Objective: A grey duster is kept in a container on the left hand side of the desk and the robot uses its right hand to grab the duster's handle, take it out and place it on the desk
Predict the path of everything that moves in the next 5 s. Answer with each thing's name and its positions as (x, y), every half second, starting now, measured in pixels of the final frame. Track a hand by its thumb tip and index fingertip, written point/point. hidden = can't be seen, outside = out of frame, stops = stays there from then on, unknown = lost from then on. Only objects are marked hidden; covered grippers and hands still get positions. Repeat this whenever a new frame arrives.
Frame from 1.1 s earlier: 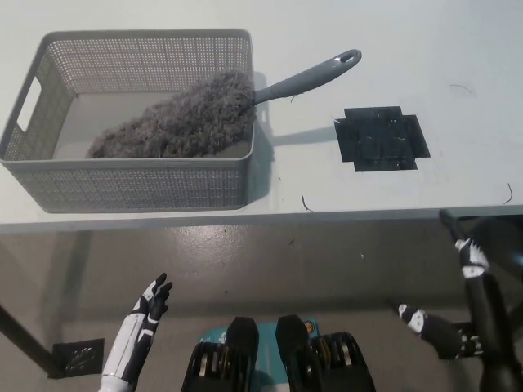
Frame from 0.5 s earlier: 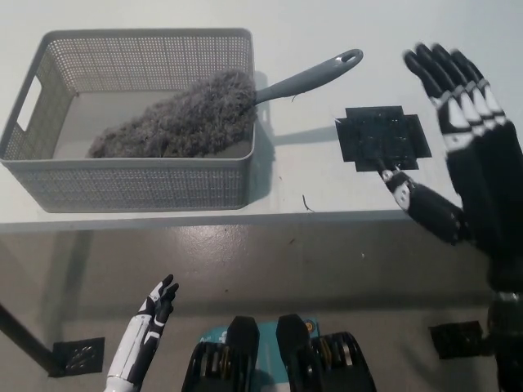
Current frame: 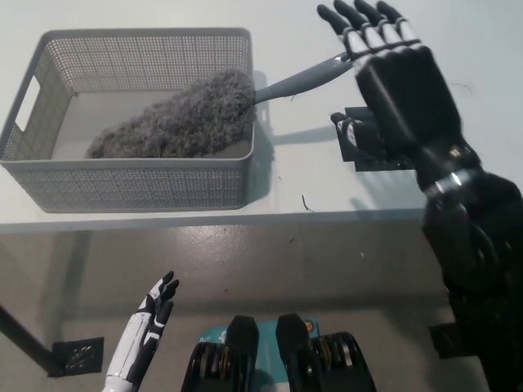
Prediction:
grey fluffy duster: (209, 113) (209, 113) (209, 113) (209, 113) (201, 110) (177, 86) (211, 40) (238, 11) hidden (398, 8) (451, 18)
left hand: (170, 302)/(172, 272) (171, 299)/(173, 269) (171, 296)/(173, 266) (170, 298)/(173, 266) (172, 303)/(175, 266) (174, 305)/(177, 268) (178, 307)/(177, 269) (184, 309)/(179, 270) (190, 315)/(183, 275) (182, 329)/(175, 290) (175, 331)/(169, 293)
right hand: (333, 117)/(319, 7) (320, 124)/(298, 26) (305, 125)/(277, 27) (298, 110)/(271, 12) (306, 119)/(285, 42) (308, 121)/(299, 92) (311, 110)/(303, 89) (312, 71)/(304, 61) (357, 16)/(353, 11) (433, 79)/(427, 56) outside

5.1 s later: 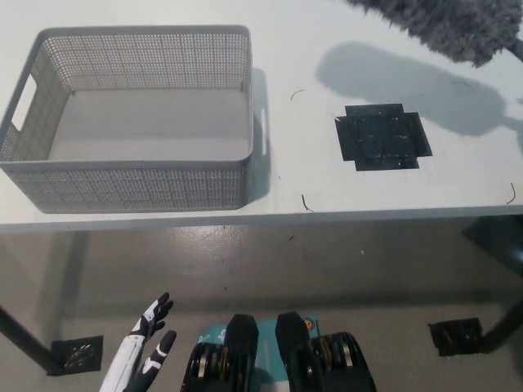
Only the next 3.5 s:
grey fluffy duster: (462, 20) (398, 96) (383, 137) (384, 143) (385, 146) stops
right hand: outside (521, 125)/(513, 88) (494, 149)/(479, 93) (487, 163)/(472, 104) (472, 165)/(473, 104) (445, 144)/(466, 70) (413, 135)/(446, 51) (357, 222)/(392, 128)

